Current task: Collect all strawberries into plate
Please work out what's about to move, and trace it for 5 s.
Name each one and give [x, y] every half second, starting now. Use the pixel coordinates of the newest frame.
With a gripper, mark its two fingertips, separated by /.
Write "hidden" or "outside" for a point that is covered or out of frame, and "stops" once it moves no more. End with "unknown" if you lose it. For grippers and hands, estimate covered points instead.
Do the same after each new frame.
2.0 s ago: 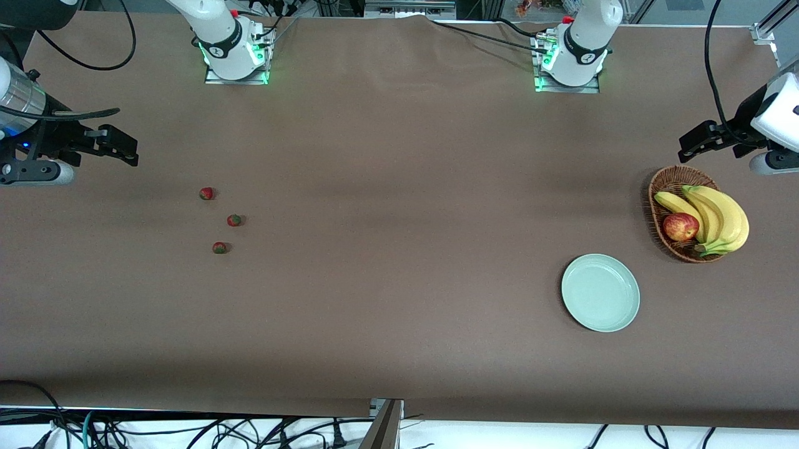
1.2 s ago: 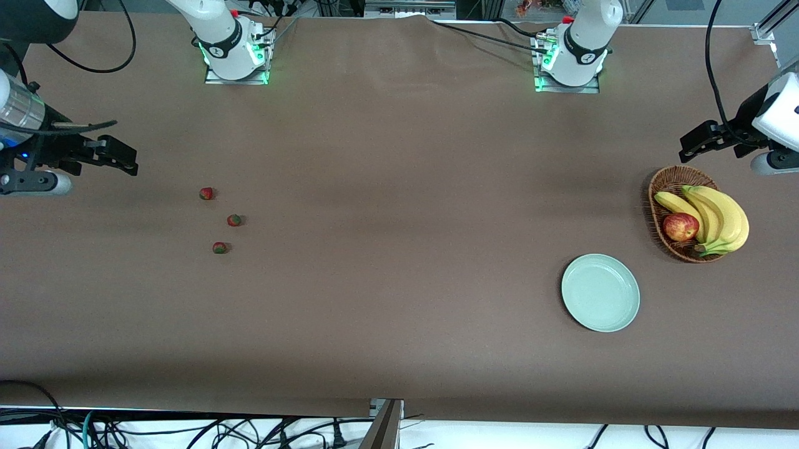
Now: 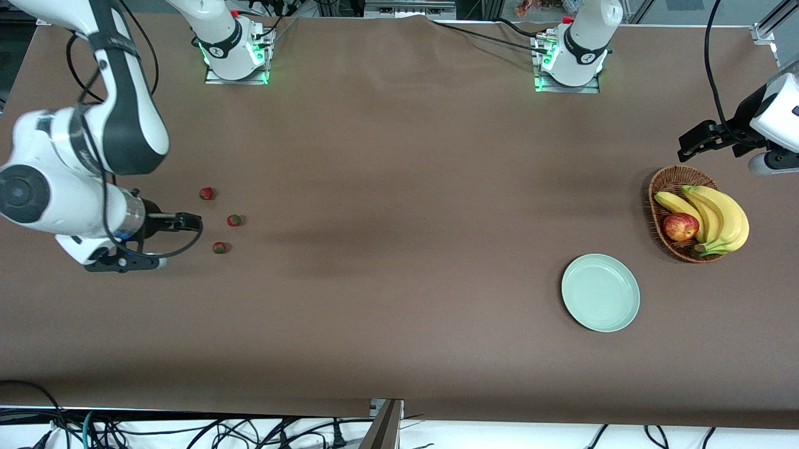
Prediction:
robot's left gripper: [681, 157]/[732, 152] [684, 157]/[735, 152] [684, 157]/[735, 152] [684, 157]/[735, 152] [684, 157]/[735, 152] [684, 157]/[735, 152] [685, 158]/[736, 153] [700, 161]/[750, 154] [694, 161]/[739, 155] [616, 172]/[659, 166] [571, 195]/[611, 187]
robot's right gripper: [154, 228]/[195, 227] [185, 244]/[221, 242] [195, 254]/[228, 253] [202, 250]/[234, 249] [209, 247]/[234, 246] [215, 248]/[226, 248] [230, 255]/[242, 254] [342, 232]/[353, 234] [421, 217]/[432, 219] [432, 208]/[443, 209] [424, 210]/[451, 213]

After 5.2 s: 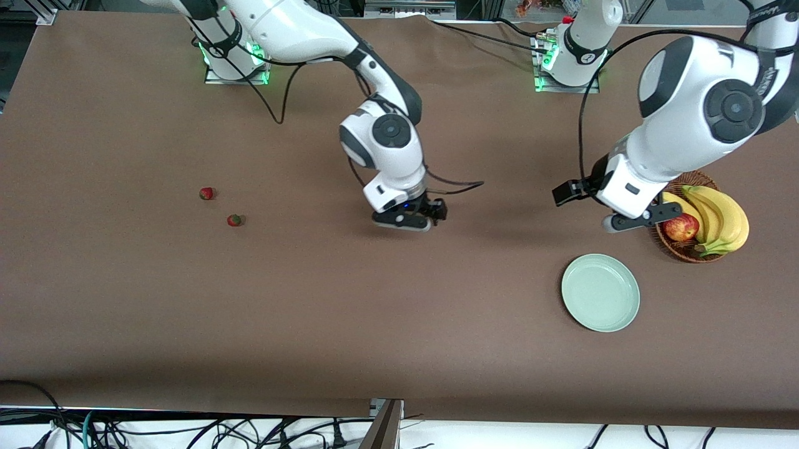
robot's left gripper: [556, 202]/[595, 193] [507, 209]/[544, 201] [460, 220]/[495, 212] [428, 213]/[461, 205] [419, 218]/[449, 211] [420, 216]/[445, 209] [421, 209]/[435, 205] [427, 211]/[435, 208] [464, 237]/[472, 235] [520, 257]/[528, 257] [581, 265]/[590, 266]
robot's right gripper: [400, 219]/[433, 224] [309, 247]/[346, 250] [239, 249]/[277, 252] [204, 236]/[242, 237] [206, 222]/[241, 222] [203, 222]/[238, 223] [209, 214]/[242, 214] [212, 219]/[244, 217] [217, 225]/[248, 221] [219, 224]/[247, 220] [227, 222]/[240, 221]

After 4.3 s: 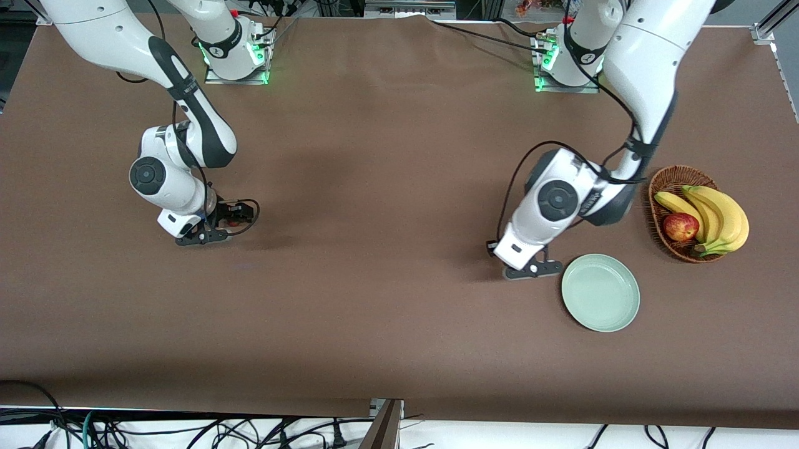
dark red strawberry: hidden hidden [602, 274] [606, 286] [613, 304] [617, 314] stops
red strawberry: [233, 221] hidden hidden hidden hidden hidden [416, 205] [416, 205] [416, 205] [416, 205] hidden
robot's left gripper: [499, 254]/[507, 253] [564, 263]/[573, 264] [596, 266]/[605, 267] [595, 270]/[621, 274] [588, 267]/[625, 273] [583, 259]/[621, 266] [563, 254]/[601, 258] [506, 241]/[543, 241] [461, 237]/[495, 233] [426, 226]/[458, 219] [409, 218]/[440, 211]
robot's right gripper: [217, 224]/[248, 220] [227, 222]/[240, 220] [224, 227]/[237, 225] [265, 230]/[279, 230] [365, 213]/[379, 215] [404, 217]/[417, 219] [401, 220]/[424, 223] [331, 237]/[367, 239] [241, 231]/[279, 231] [196, 227]/[233, 229] [188, 212]/[222, 210]

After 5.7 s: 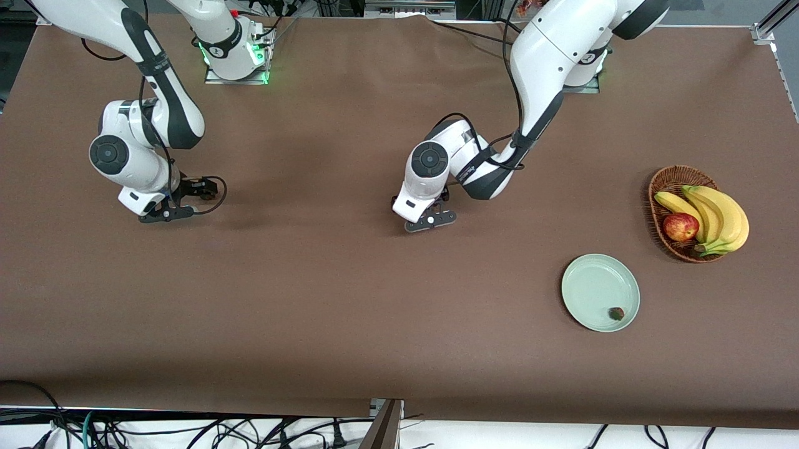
red strawberry: [207, 193] [207, 193] [207, 193] [207, 193] hidden hidden hidden hidden hidden hidden [428, 210]
robot's left gripper: [403, 209]/[432, 203] [411, 210]/[424, 207] [418, 219]/[431, 216] [451, 229]/[466, 226] [501, 244]/[516, 243] [553, 252]/[569, 254] [585, 259]/[600, 263] [595, 269]/[610, 274] [590, 267]/[616, 275] stops
robot's right gripper: [179, 199]/[211, 195] [185, 195]/[216, 191] [187, 196]/[216, 192] [193, 197]/[214, 194] [199, 197]/[210, 195] [200, 209]/[211, 207] [253, 225]/[265, 224] [337, 225]/[348, 226] [399, 218]/[410, 219] [422, 210]/[433, 211] [415, 214]/[442, 216]

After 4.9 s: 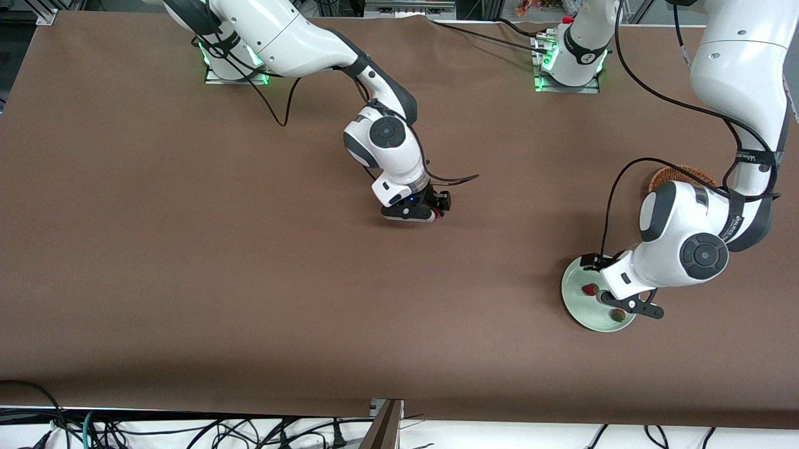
robot's left gripper: [587, 267]/[622, 277] [570, 263]/[605, 272] [515, 243]/[551, 246] [447, 224]/[483, 221] [419, 217]/[451, 211] [409, 214]/[440, 208] [417, 214]/[434, 211] [421, 214]/[433, 212] [441, 228]/[454, 226] [500, 253]/[514, 254] [576, 273]/[590, 277]
robot's right gripper: [418, 212]/[441, 214] [365, 236]/[399, 236] [263, 248]/[303, 245] [150, 213]/[197, 210] [86, 174]/[135, 173] [74, 168]/[123, 168] [43, 157]/[95, 160] [49, 155]/[100, 158] stops

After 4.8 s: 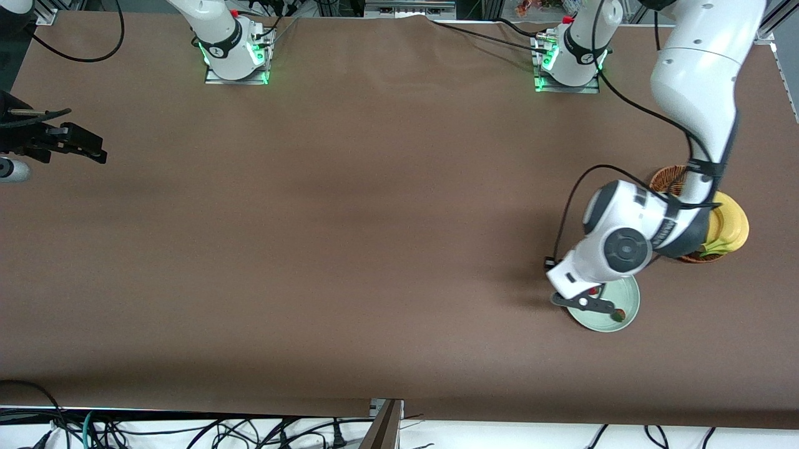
robot's left gripper: [556, 271]/[571, 273] [599, 275]/[613, 279] [600, 274]/[617, 279] [598, 272]/[634, 282] [609, 267]/[648, 278] [637, 219]/[685, 229] [667, 167]/[722, 175] [677, 113]/[737, 121] [711, 87]/[770, 91] [682, 125]/[734, 130] [680, 127]/[732, 131]

